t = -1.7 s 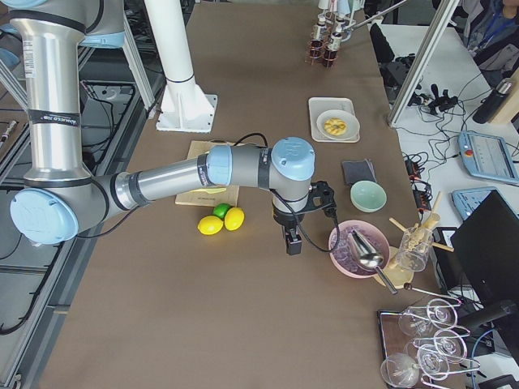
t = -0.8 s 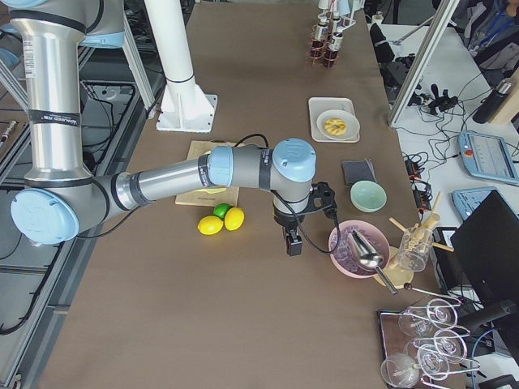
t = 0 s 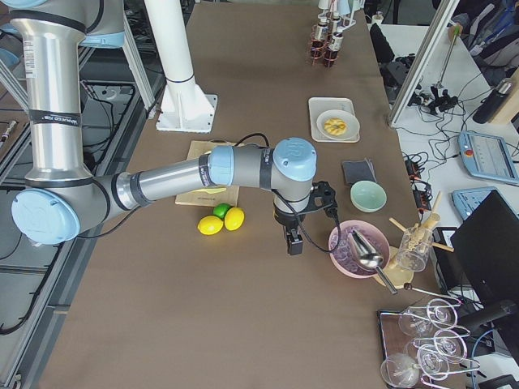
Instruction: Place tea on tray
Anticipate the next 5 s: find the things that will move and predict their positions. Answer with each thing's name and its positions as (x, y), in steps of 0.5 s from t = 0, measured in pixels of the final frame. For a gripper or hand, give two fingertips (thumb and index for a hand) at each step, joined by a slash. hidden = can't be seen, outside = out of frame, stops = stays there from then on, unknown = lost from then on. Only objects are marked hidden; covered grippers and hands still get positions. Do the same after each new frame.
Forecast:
human hand: (458, 31)/(449, 33) (455, 30)/(446, 35) (458, 33)/(451, 39) (464, 38)/(460, 44) stops
robot's left gripper: outside outside outside outside outside outside/(295, 1) (310, 7)/(306, 14) (319, 13)/(315, 20) (323, 17)/(319, 23) (324, 19)/(321, 24) (325, 20)/(324, 23)

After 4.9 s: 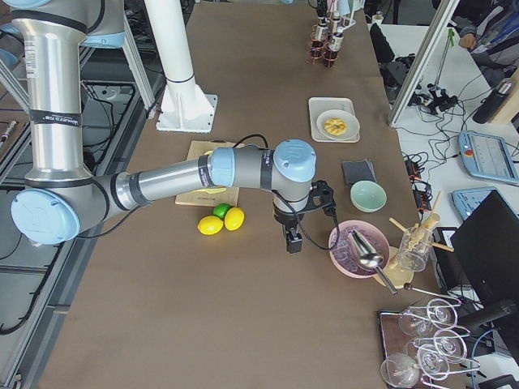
dark tea bottle with white cap: (319, 38) (321, 27) (321, 17) (317, 17) (313, 38) (308, 58) (293, 75) (273, 91) (269, 94) stops
robot's left gripper: (325, 20)/(323, 24) (329, 13)/(328, 16) outside outside (328, 8)/(327, 11) (321, 33)/(321, 36) (297, 63)/(297, 67) (277, 73)/(277, 77) (273, 75)/(273, 79) (273, 75)/(272, 80) (274, 68)/(271, 77)
robot's right gripper: (282, 220)/(291, 249) (283, 220)/(292, 248) (283, 221)/(292, 249) (283, 221)/(292, 249) (283, 221)/(292, 248) (282, 221)/(292, 249) (281, 221)/(291, 249) (280, 221)/(289, 249) (278, 223)/(287, 250) (278, 222)/(287, 250) (292, 199)/(299, 226)

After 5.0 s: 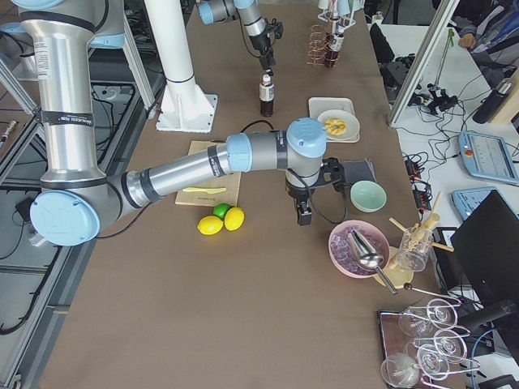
dark tea bottle with white cap: (267, 96) (267, 96) (267, 96) (267, 96) (267, 96) (269, 96) (271, 96) (300, 93) (331, 91) (341, 91) (342, 92)
robot's left gripper: (274, 66)/(272, 75) (289, 37)/(285, 47) (300, 23)/(294, 33) (302, 18)/(296, 26) stops
robot's right gripper: (294, 194)/(301, 220) (300, 120)/(302, 140) (271, 78)/(269, 94) (265, 70)/(263, 83) (266, 71)/(265, 82) (268, 75)/(267, 84) (272, 75)/(271, 80) (303, 65)/(303, 69) (338, 66)/(337, 70) (344, 71)/(344, 76) (345, 60)/(344, 73)

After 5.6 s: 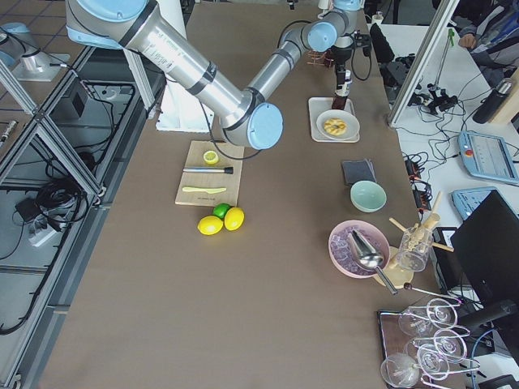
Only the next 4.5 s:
human hand: (464, 38)/(460, 44) (464, 38)/(460, 44) (464, 38)/(460, 44) (464, 36)/(460, 42) (462, 26)/(456, 24) (455, 33)/(444, 40) (455, 34)/(444, 39) stops
robot's left gripper: (296, 3)/(292, 9) outside outside outside outside stops
robot's right gripper: (336, 76)/(339, 91) (335, 133)/(344, 153) (306, 212)/(319, 237) (282, 254)/(295, 284) (280, 256)/(293, 287) (283, 248)/(296, 277) (281, 246)/(293, 274) stops

